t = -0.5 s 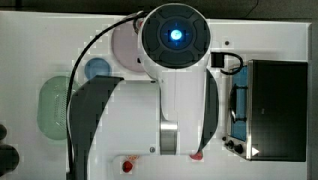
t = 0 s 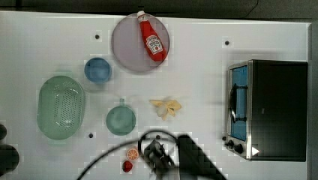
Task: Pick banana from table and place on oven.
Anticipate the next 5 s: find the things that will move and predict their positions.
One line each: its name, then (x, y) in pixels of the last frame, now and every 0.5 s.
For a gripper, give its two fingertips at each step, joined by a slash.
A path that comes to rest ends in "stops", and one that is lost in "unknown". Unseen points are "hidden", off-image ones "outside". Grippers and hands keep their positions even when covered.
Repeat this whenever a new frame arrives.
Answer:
peeled yellow toy banana: (165, 108) (165, 108) (165, 108) (165, 108) hidden hidden hidden (191, 95) (218, 101) hidden hidden
gripper: outside/(159, 152) (186, 149)/(162, 121) (179, 124)/(164, 105) (177, 109)/(163, 93) (172, 119)/(159, 104) (173, 111)/(167, 104) (172, 107)/(166, 100) (177, 100)/(170, 92) (215, 112)/(207, 100) (255, 125)/(248, 115) (285, 116)/(277, 108)

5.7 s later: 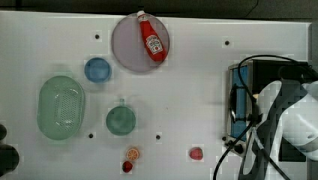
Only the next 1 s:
gripper: (287, 110)/(269, 95) (292, 123)/(268, 105) (290, 129)/(259, 105)

